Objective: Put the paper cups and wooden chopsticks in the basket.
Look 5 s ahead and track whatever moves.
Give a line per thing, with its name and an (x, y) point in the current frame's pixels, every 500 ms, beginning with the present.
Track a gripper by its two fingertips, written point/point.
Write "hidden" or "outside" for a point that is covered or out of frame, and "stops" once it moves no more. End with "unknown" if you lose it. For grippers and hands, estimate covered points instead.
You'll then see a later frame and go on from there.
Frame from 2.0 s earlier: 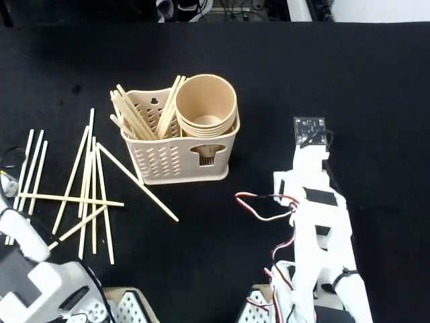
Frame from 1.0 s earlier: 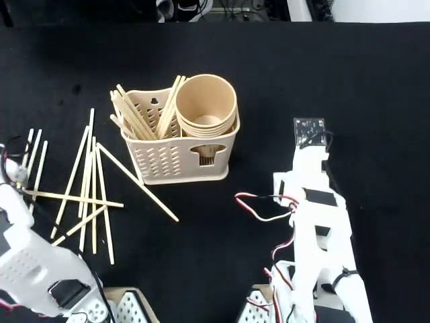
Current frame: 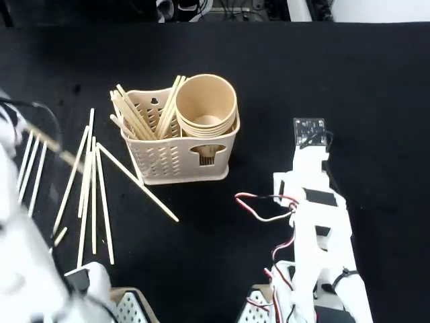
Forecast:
wooden chopstick: (42, 137) (97, 87) (114, 84) (123, 92) (131, 99) (142, 114) stops
left gripper: (15, 121)/(21, 117) (64, 50)/(73, 47) (84, 41)/(93, 39) (96, 48)/(105, 46) (108, 54)/(117, 53) (109, 121)/(133, 121) (76, 191)/(99, 192) (58, 233)/(76, 241) (59, 248)/(76, 258) (53, 243)/(66, 251) (54, 248)/(66, 255)
right gripper: (306, 188)/(314, 188) (306, 188)/(314, 188) (306, 188)/(314, 188) (306, 188)/(314, 188) (306, 188)/(314, 188) (305, 190)/(313, 190) (303, 191)/(311, 191) (300, 193)/(308, 192) (296, 195)/(304, 194) stops

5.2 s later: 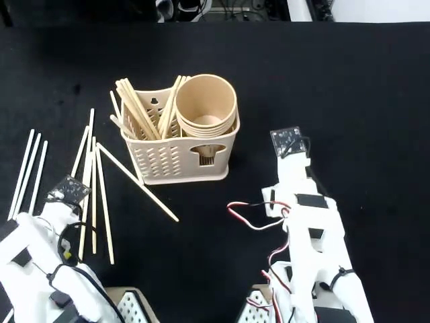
wooden chopstick: (34, 277) (34, 277) (33, 280) (32, 279) (20, 256) (10, 182) (65, 66) (103, 68) (133, 101) (141, 111) (144, 113)
left gripper: (58, 253)/(70, 262) (54, 250)/(62, 256) (52, 248)/(58, 253) (51, 247)/(58, 251) (40, 228)/(46, 232) outside (21, 0)/(32, 0) (54, 23)/(76, 22) (95, 52)/(131, 48) (77, 105)/(108, 102) (67, 143)/(91, 142)

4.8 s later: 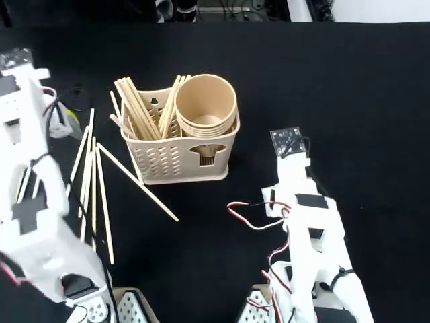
wooden chopstick: (71, 182) (71, 182) (73, 182) (63, 176) (53, 170) (43, 164) (90, 101) (142, 91) (152, 111) (167, 134) (173, 143)
wooden chopstick: (87, 163) (85, 163) (79, 161) (67, 157) (55, 153) (43, 148) hidden hidden (30, 153) stops
left gripper: (57, 140)/(82, 138) (77, 145)/(98, 144) (82, 134)/(90, 135) (65, 127)/(74, 127) (49, 120)/(58, 119) (32, 113)/(42, 111) (46, 59)/(63, 55) (114, 38)/(130, 36) (142, 67)/(153, 68) (46, 112)/(64, 111) (11, 139)/(28, 136)

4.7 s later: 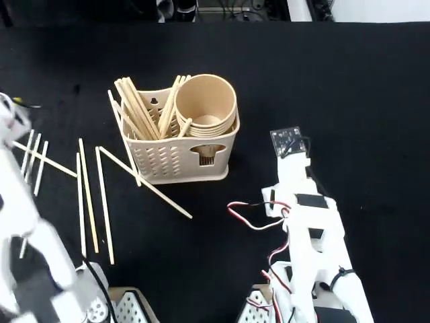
wooden chopstick: (30, 153) (30, 153) (33, 142) (36, 127) (39, 113) (44, 94) (128, 79) (135, 113) (138, 126) stops
wooden chopstick: (18, 186) (18, 186) hidden hidden hidden hidden (15, 196) hidden (15, 196) stops
left gripper: (8, 129)/(28, 129) (13, 146)/(28, 140) (17, 135)/(31, 129) (22, 117)/(33, 112) (27, 98)/(36, 96) (34, 95)/(49, 92) (118, 67)/(126, 67) (86, 99)/(113, 95) (48, 139)/(76, 137) (24, 166)/(44, 166) (21, 170)/(36, 172)

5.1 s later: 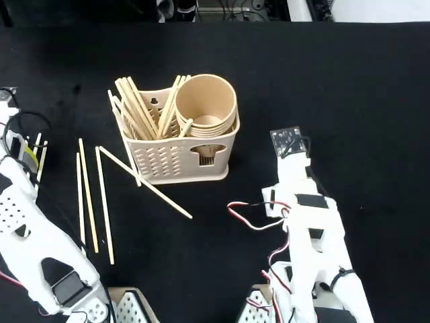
wooden chopstick: (24, 190) (21, 189) hidden (8, 149) (58, 87) (137, 92) (158, 123) (170, 141) stops
wooden chopstick: (34, 199) (34, 199) (34, 199) (34, 199) (34, 199) (34, 199) hidden hidden (34, 199) (31, 198) (16, 194)
wooden chopstick: (15, 196) (15, 196) (14, 198) (14, 199) hidden (14, 199) hidden hidden (14, 199) (7, 194) (0, 192)
left gripper: (21, 170)/(36, 172) (24, 164)/(31, 165) (10, 144)/(15, 144) (0, 128)/(9, 125) (40, 79)/(55, 73) (122, 75)/(134, 74) (107, 83)/(131, 83) (59, 101)/(90, 98) (29, 165)/(49, 165) (24, 166)/(41, 167) (25, 156)/(32, 157)

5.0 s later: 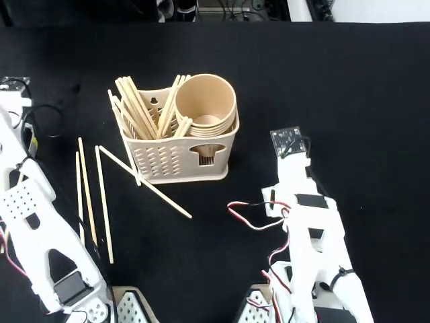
wooden chopstick: (16, 194) (31, 188) (61, 149) (79, 101) (126, 98) (157, 121) (165, 137) stops
wooden chopstick: (81, 211) (81, 211) (81, 211) (81, 211) (81, 211) (81, 211) (81, 211) (81, 211) (81, 211) (73, 213) (58, 170)
wooden chopstick: (89, 195) (89, 195) (89, 195) (89, 195) (89, 195) (89, 195) (89, 195) (89, 195) (89, 195) (75, 197) (56, 157)
wooden chopstick: (105, 205) (105, 205) (105, 205) (105, 205) (105, 205) (105, 205) (105, 205) (105, 205) (101, 205) (77, 207) (77, 200)
left gripper: (25, 156)/(32, 157) (42, 151)/(50, 152) (52, 117)/(62, 115) (55, 75)/(68, 72) (109, 64)/(121, 63) (112, 75)/(137, 76) (80, 120)/(109, 120) (67, 164)/(92, 163) (75, 178)/(101, 176) (71, 175)/(82, 175) (47, 134)/(61, 132)

